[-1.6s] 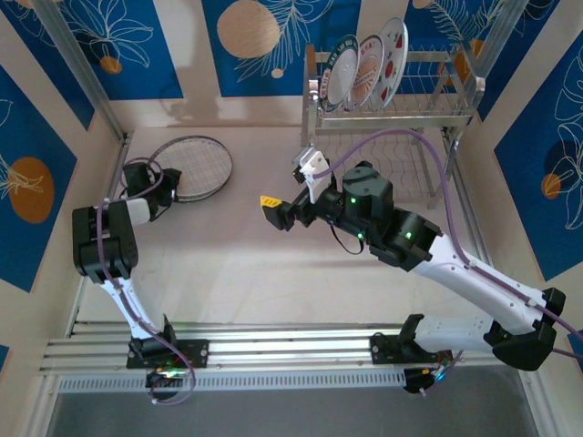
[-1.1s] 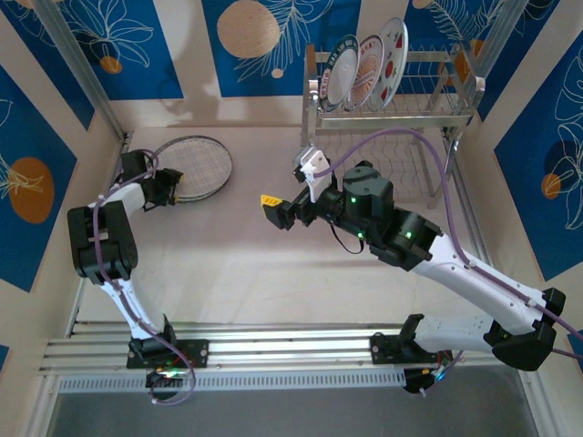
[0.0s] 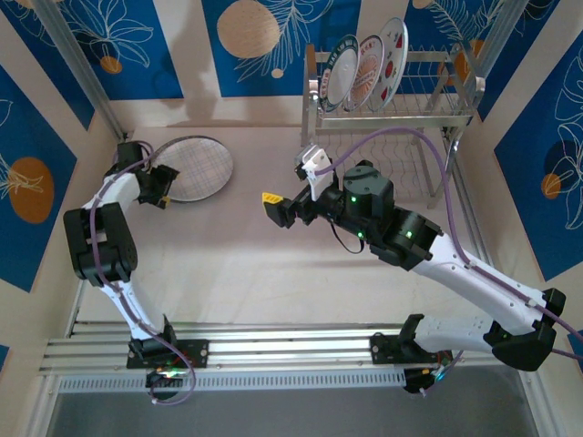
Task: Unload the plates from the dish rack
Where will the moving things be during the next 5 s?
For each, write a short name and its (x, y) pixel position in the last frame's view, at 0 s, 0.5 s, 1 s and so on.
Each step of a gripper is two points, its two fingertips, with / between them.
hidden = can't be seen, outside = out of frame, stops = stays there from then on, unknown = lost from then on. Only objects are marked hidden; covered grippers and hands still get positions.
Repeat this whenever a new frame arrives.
robot's left gripper: (169, 198)/(177, 179) (169, 174)/(180, 152) (224, 141)/(248, 130) (255, 146)/(286, 155) (255, 143)/(287, 155) (254, 143)/(287, 155) (240, 129)/(275, 139) stops
robot's right gripper: (266, 194)/(297, 164) (335, 125)/(372, 116) (405, 83)/(435, 93) (397, 67)/(423, 76) (395, 61)/(417, 69) (390, 62)/(410, 68) (387, 64)/(404, 67) (389, 67)/(398, 69) (393, 67)/(400, 68) (391, 65)/(398, 66) (395, 60)/(401, 60)

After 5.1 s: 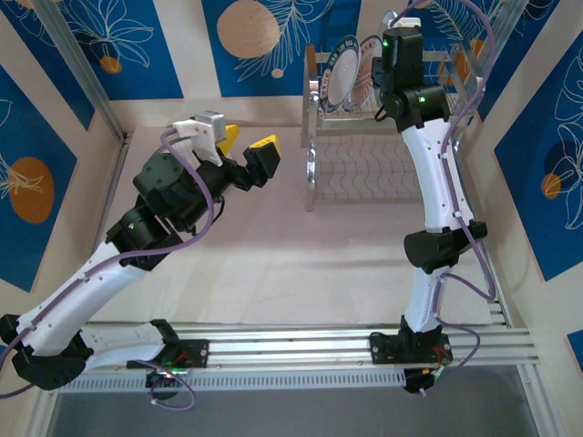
white watermelon-pattern plate: (389, 58) (401, 52) (413, 46) (438, 54) (435, 92) (407, 132) (380, 144) (367, 147) (360, 148) (346, 154) (318, 155)
robot's left gripper: (239, 128)/(275, 138) (241, 128)/(276, 137) (248, 128)/(281, 137) (268, 130)/(299, 137) (298, 146)/(323, 146) (326, 166)/(344, 157) (338, 175)/(350, 164) (335, 170)/(343, 159) (336, 166)/(339, 162) (324, 166)/(325, 163) (299, 166)/(299, 163)
robot's right gripper: (395, 60)/(402, 60) (402, 52)/(409, 52) (423, 41)/(430, 42) (454, 56)/(462, 58) (452, 105)/(459, 107) (420, 140)/(426, 142) (395, 147)/(399, 151) (382, 149)/(385, 152) (376, 154)/(378, 158) (366, 155)/(374, 163) (350, 153)/(364, 161)

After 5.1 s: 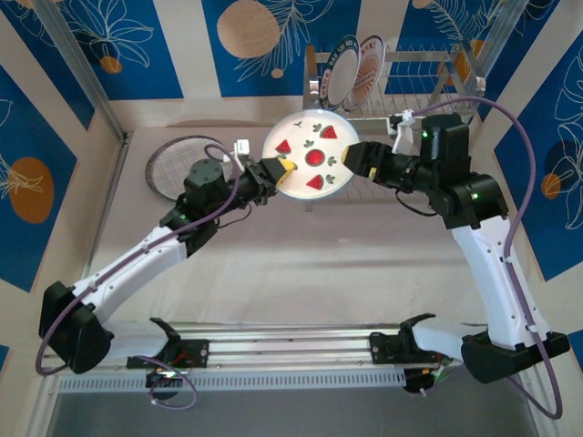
white watermelon-pattern plate: (312, 155) (262, 173) (253, 205) (253, 220) (255, 223) (257, 225) stops
robot's left gripper: (290, 167)/(291, 164) (246, 186)/(246, 184) (237, 221)/(238, 218) (239, 233)/(240, 230) (244, 232)/(245, 230) (246, 234)/(247, 232) (243, 243)/(249, 230) (238, 249)/(249, 232) (234, 252)/(248, 233) (223, 234)/(241, 213) (220, 183)/(241, 169)
robot's right gripper: (343, 155)/(358, 161) (307, 187)/(326, 172) (302, 194)/(323, 173) (301, 197)/(322, 176) (302, 197)/(324, 175) (302, 196)/(324, 175) (303, 195)/(326, 175) (304, 195)/(327, 176) (308, 193)/(332, 175) (352, 136)/(379, 131) (382, 75)/(407, 82)

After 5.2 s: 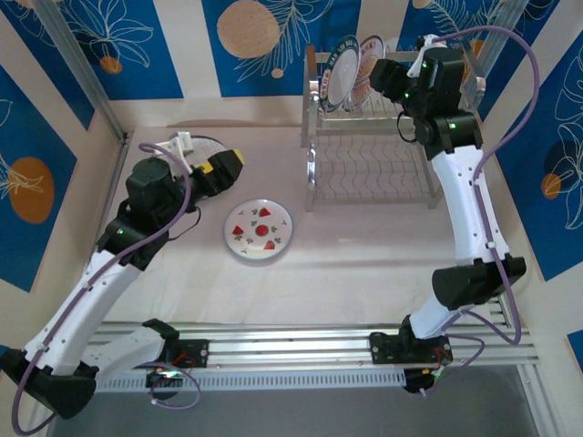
orange sunburst plate: (363, 74) (363, 74) (363, 74) (363, 73) (368, 71) (381, 66) (393, 62) (386, 90) (375, 126) (364, 162) (344, 165)
robot's left gripper: (217, 164)/(239, 154) (195, 116)/(224, 117) (199, 115)/(229, 118) (200, 115)/(230, 119) (201, 116)/(231, 119) (206, 115)/(235, 119) (221, 111)/(248, 115) (250, 116)/(274, 120) (277, 133)/(297, 134) (303, 166)/(320, 161) (308, 172)/(319, 166)
robot's right gripper: (380, 67)/(403, 75) (375, 63)/(392, 71) (371, 64)/(385, 70) (369, 67)/(376, 70) (376, 65)/(380, 67) (372, 59)/(376, 60) (403, 59)/(407, 60) (423, 79)/(427, 80) (415, 124)/(418, 126) (383, 157)/(386, 158) (360, 159)/(362, 161)

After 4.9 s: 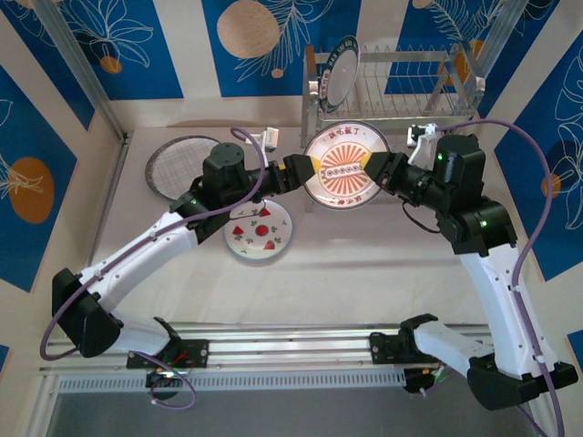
orange sunburst plate: (346, 165) (335, 168) (327, 172) (311, 177) (274, 190) (250, 223) (247, 235) (249, 237) (252, 237) (254, 236) (256, 234)
robot's left gripper: (307, 171)/(320, 165) (311, 173)/(318, 169) (314, 171)/(316, 169) (298, 177)/(299, 175) (257, 191)/(257, 189) (235, 228)/(236, 226) (233, 241)/(235, 238) (237, 243)/(239, 240) (239, 240)/(242, 236) (238, 243)/(243, 236) (240, 236)/(250, 223)
robot's right gripper: (364, 160)/(366, 161) (351, 163)/(353, 165) (347, 163)/(348, 165) (346, 166)/(355, 174) (332, 186)/(344, 186) (325, 203)/(339, 196) stops

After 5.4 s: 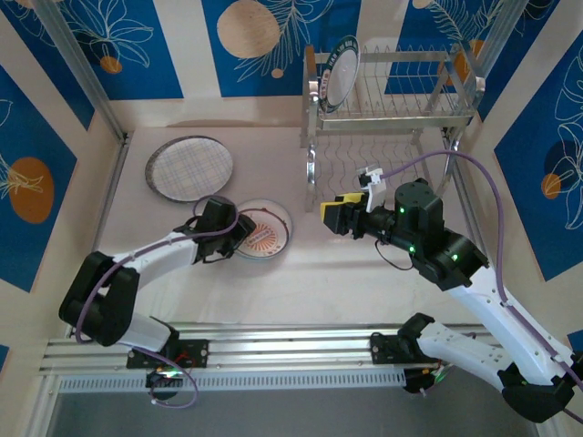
robot's left gripper: (238, 243)/(251, 228) (237, 241)/(254, 224) (236, 241)/(258, 224) (233, 245)/(258, 228) (231, 238)/(258, 221) (220, 194)/(248, 176) (215, 154)/(236, 144) (204, 145)/(225, 138) (173, 134)/(201, 130) stops
robot's right gripper: (322, 206)/(336, 199) (322, 205)/(337, 199) (324, 203)/(340, 198) (327, 201)/(342, 196) (331, 192)/(346, 189) (368, 106)/(390, 109) (349, 82)/(375, 88) (341, 69)/(363, 74) (339, 69)/(355, 73) (341, 65)/(349, 67) (346, 65)/(350, 65)

